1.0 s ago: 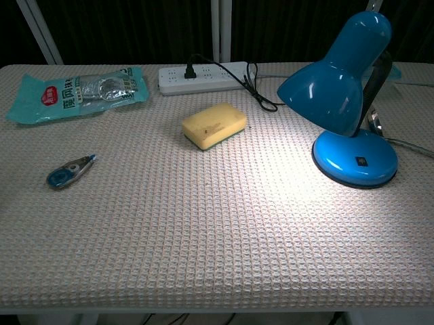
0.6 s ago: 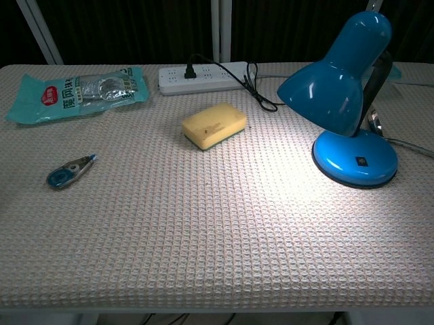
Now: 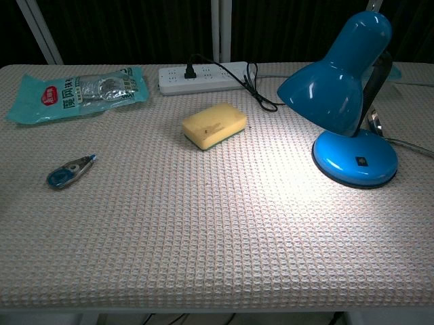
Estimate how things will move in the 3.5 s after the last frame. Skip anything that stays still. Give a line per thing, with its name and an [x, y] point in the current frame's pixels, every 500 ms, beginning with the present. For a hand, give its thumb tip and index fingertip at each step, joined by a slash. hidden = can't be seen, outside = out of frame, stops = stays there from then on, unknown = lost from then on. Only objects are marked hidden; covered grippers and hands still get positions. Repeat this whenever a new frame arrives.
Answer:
right robot hand: outside [433, 145]/[420, 106] [419, 177]/[376, 138] [409, 184]/[368, 150] [404, 189]/[362, 157] [401, 193]/[357, 159] [416, 170]/[375, 133] outside

